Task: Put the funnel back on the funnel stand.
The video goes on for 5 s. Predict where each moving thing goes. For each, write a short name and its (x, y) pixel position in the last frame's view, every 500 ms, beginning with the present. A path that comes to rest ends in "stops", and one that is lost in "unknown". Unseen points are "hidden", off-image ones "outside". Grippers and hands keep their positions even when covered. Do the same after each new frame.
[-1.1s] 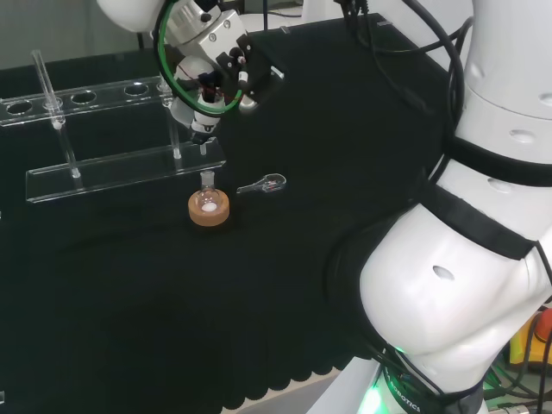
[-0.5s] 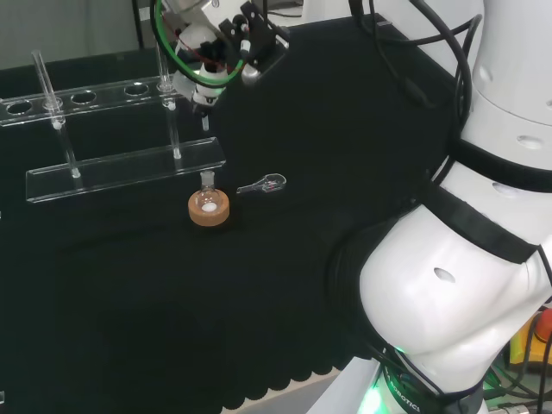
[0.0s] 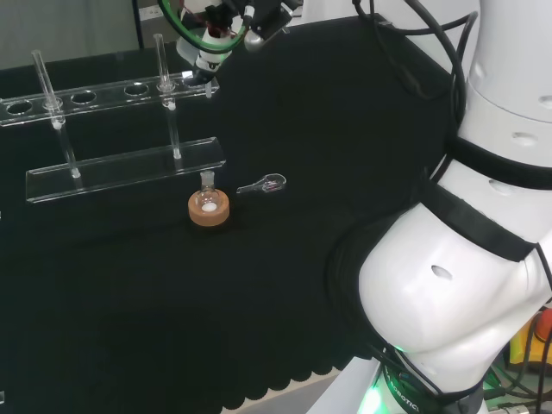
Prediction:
translucent plastic funnel: (200, 60) (201, 43) (200, 35) (198, 32) (198, 37) (198, 40) (198, 46) (198, 51) (197, 56) (195, 60) (194, 76)
robot's hand: (197, 55) (198, 39) (196, 32) (193, 30) (193, 35) (193, 37) (193, 45) (193, 50) (192, 57) (189, 59) (186, 57)

